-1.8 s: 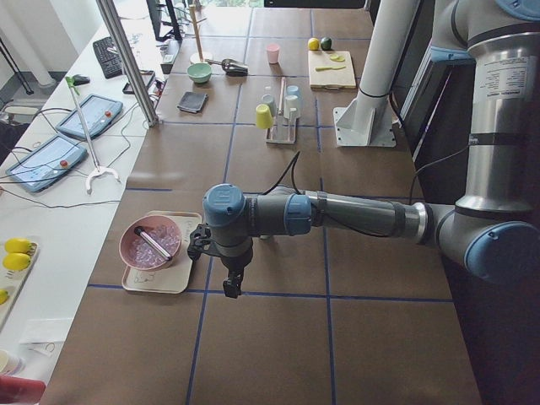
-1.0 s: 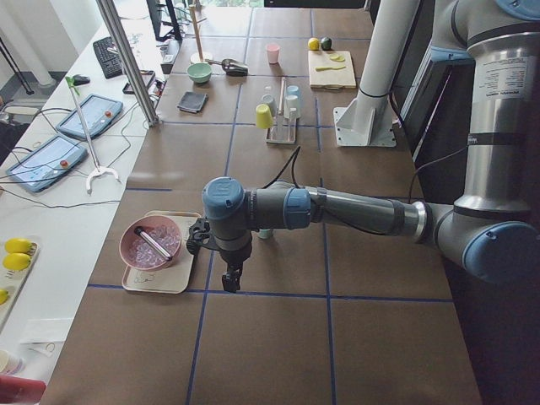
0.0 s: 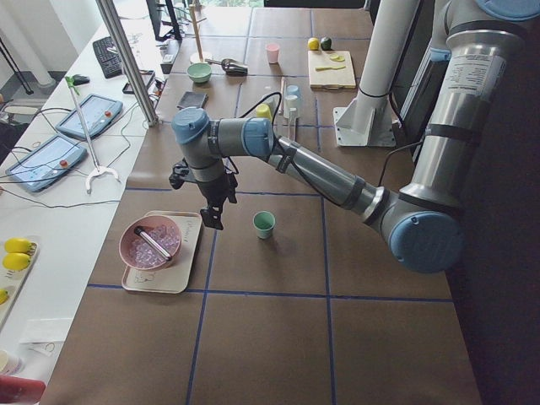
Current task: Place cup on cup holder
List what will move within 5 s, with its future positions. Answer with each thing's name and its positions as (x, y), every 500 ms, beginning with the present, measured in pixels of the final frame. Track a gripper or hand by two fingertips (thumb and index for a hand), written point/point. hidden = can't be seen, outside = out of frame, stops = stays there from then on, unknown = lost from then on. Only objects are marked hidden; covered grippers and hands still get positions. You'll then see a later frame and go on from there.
robot's left gripper: (225, 212)/(240, 191) (239, 206)/(254, 187) (237, 217)/(249, 198) (237, 227)/(247, 208) (244, 236)/(254, 216) (253, 237)/(260, 217) (261, 239)/(268, 220) (266, 239)/(272, 219) (270, 241)/(276, 222) (273, 240)/(278, 225) (265, 230)/(269, 216)
robot's right gripper: (266, 7)/(266, 1) (258, 23)/(257, 16) (254, 39)/(255, 32) (258, 51)/(259, 44) (264, 57)/(265, 48) (268, 59)/(269, 50) (270, 59)/(271, 51) (270, 59)/(272, 51) (272, 60)/(274, 53) (274, 62)/(276, 55) (276, 63)/(277, 57)

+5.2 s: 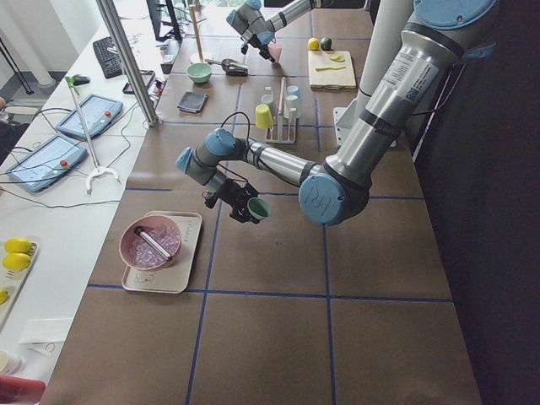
green cup: (257, 209) (247, 169) (238, 144) (230, 130) hidden hidden hidden hidden hidden hidden (293, 116)
pink cup: (274, 52) (267, 41) (261, 37) (255, 38) (247, 38) (240, 39) (240, 40) (241, 41) (246, 49) (254, 61) (261, 73)
robot's left gripper: (257, 216)/(263, 202) (242, 175)/(252, 163) (233, 153)/(246, 143) (222, 133)/(236, 125) (232, 107)/(246, 100) (254, 91)/(268, 86) (275, 83)/(289, 80) (287, 90)/(302, 89) (286, 93)/(301, 91) (286, 97)/(300, 95) (286, 101)/(300, 99)
robot's right gripper: (276, 62)/(277, 56) (269, 52)/(269, 47) (261, 45)/(260, 41) (255, 48)/(252, 45) (248, 49)/(242, 47) (243, 46)/(233, 45) (237, 40)/(227, 39) (240, 43)/(228, 42) (247, 50)/(236, 50) (254, 67)/(241, 65) (265, 79)/(252, 76)

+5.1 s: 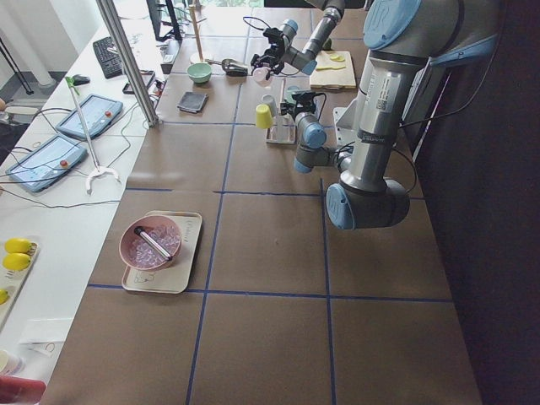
pink cup: (262, 75) (265, 79) (268, 82) hidden hidden hidden (270, 93) hidden hidden (270, 93) (270, 93)
robot's left gripper: (286, 101)/(300, 99) (283, 102)/(303, 99) (283, 96)/(303, 94) (270, 81)/(291, 78) (248, 71)/(269, 66) (235, 91)/(254, 84) (238, 125)/(255, 117) (240, 163)/(256, 152) (240, 206)/(250, 187) (234, 249)/(242, 224) (245, 302)/(247, 271)
robot's right gripper: (267, 81)/(254, 78) (271, 86)/(258, 82) (273, 86)/(260, 83) (276, 87)/(263, 84) (280, 85)/(262, 81) (266, 76)/(248, 71) (250, 72)/(233, 65) (242, 69)/(227, 62) (239, 60)/(227, 53) (240, 57)/(232, 49) (246, 55)/(239, 48)

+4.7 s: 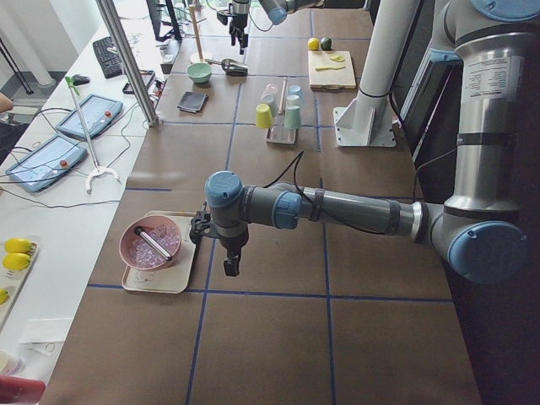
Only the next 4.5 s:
human hand: outside (38, 110)/(40, 115) (40, 108)/(42, 112) (42, 106)/(45, 107) (45, 104)/(48, 102) stops
robot's left gripper: (236, 267)/(242, 240) (248, 309)/(248, 277) (248, 305)/(244, 273) (242, 303)/(239, 271) (242, 300)/(245, 269) (243, 299)/(248, 268) (243, 297)/(249, 266) stops
robot's right gripper: (241, 56)/(233, 48) (247, 53)/(240, 46) (255, 39)/(253, 32) (265, 23)/(266, 17) (276, 11)/(278, 5) (283, 6)/outside (280, 5)/outside stops

